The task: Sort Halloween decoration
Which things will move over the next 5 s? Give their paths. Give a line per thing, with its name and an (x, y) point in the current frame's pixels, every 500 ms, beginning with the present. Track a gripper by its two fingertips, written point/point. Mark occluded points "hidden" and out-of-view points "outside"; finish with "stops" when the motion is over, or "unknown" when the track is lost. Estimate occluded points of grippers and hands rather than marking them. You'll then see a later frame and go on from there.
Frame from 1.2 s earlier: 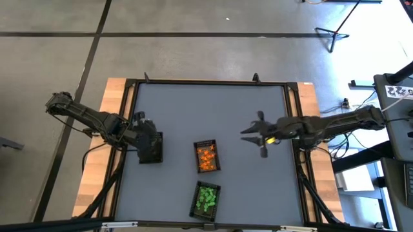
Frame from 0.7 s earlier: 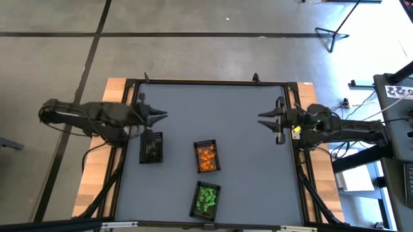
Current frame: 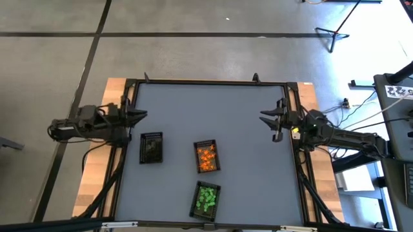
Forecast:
robot's left gripper: (147, 113)/(147, 114) (160, 119)/(160, 121) stops
robot's right gripper: (259, 117)/(260, 112) (257, 119)/(258, 114) (260, 115)/(261, 110) (265, 111)/(265, 111) (264, 112)/(264, 111) (263, 110)/(264, 109) (263, 110)/(263, 110) (263, 111)/(263, 111) (262, 114)/(262, 114) stops

